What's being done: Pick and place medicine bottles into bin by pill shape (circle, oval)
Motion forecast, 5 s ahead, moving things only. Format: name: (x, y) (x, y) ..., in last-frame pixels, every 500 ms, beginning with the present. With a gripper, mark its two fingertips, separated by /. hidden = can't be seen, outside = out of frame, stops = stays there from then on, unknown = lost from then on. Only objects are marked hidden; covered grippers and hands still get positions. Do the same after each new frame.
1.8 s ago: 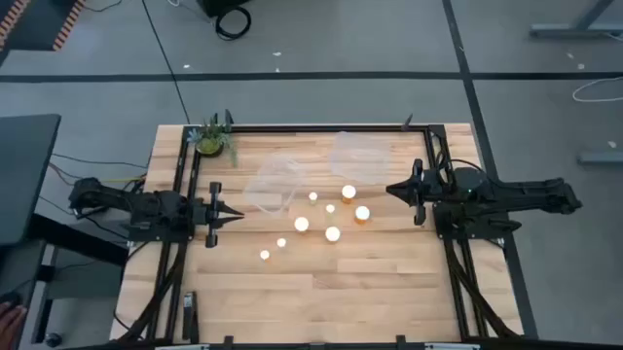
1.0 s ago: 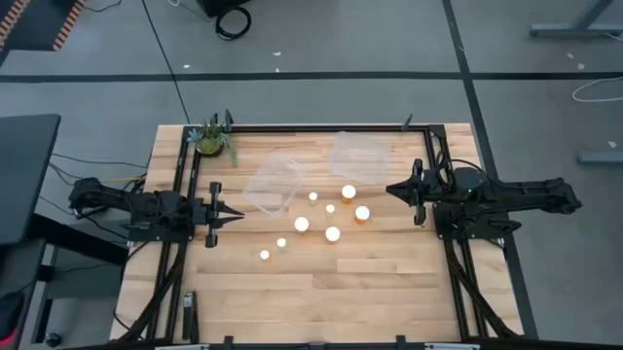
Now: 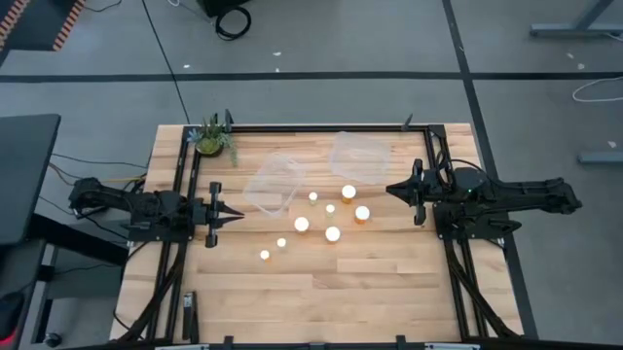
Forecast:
robot's left gripper: (244, 215)/(244, 217) (244, 216)/(244, 218) (245, 210)/(245, 211) (233, 177)/(233, 178) (204, 159)/(205, 160) (211, 162)/(211, 162) (228, 168)/(228, 169) (251, 196)/(251, 197) (261, 225)/(262, 231) (268, 228)/(270, 240) (274, 234)/(279, 247)

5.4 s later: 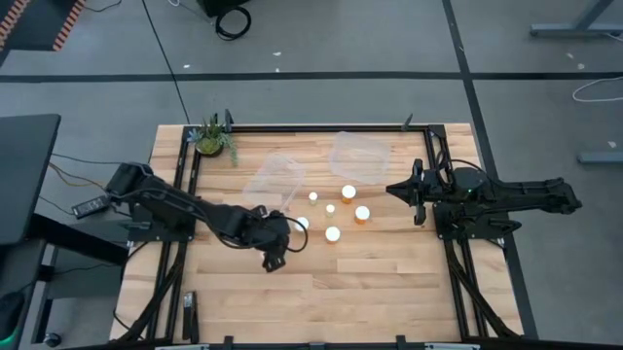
robot's left gripper: (278, 233)/(283, 249) (277, 236)/(282, 251) (278, 235)/(282, 249) (281, 234)/(286, 248) (280, 241)/(284, 254) (281, 242)/(284, 251) (281, 242)/(284, 249) (281, 244)/(283, 250) (282, 240)/(284, 246) (287, 228)/(288, 235) (288, 207)/(289, 214)

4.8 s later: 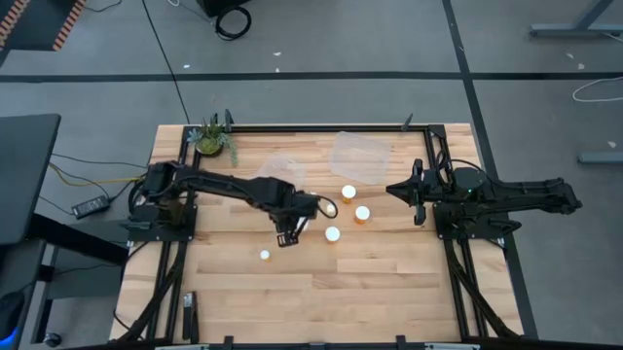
robot's left gripper: (289, 216)/(290, 223) (287, 196)/(288, 202) (284, 178)/(285, 184) (279, 166)/(281, 172) (279, 162)/(281, 168) (277, 169)/(280, 174) (277, 168)/(280, 175) (277, 167)/(280, 176) (274, 167)/(278, 177) (274, 167)/(278, 178) (280, 163)/(284, 174)

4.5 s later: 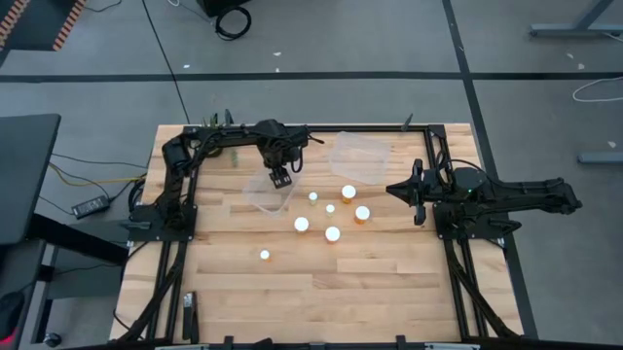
robot's left gripper: (274, 167)/(278, 178) (280, 163)/(284, 174) (284, 160)/(287, 172) (292, 168)/(294, 180) (302, 180)/(303, 192) (310, 187)/(311, 200) (311, 189)/(312, 204) (315, 191)/(315, 206) (314, 193)/(315, 204) stops

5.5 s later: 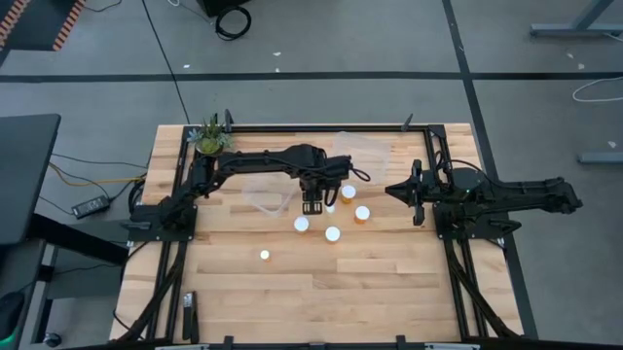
robot's left gripper: (314, 188)/(314, 195) (300, 177)/(301, 185) (290, 166)/(291, 174) (283, 174)/(284, 181) (290, 174)/(292, 181) (293, 171)/(295, 178) (295, 169)/(297, 176) (295, 170)/(298, 177) (294, 171)/(297, 177) (295, 171)/(297, 177) (289, 176)/(291, 183)

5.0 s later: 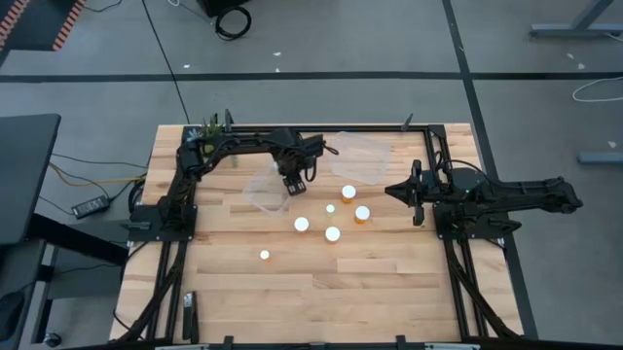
robot's left gripper: (289, 176)/(291, 183) (289, 176)/(291, 184) (288, 173)/(291, 185) (288, 170)/(291, 182) (296, 176)/(299, 188) (310, 188)/(311, 200) (316, 202)/(317, 214) (325, 205)/(325, 217) (329, 206)/(329, 219) stops

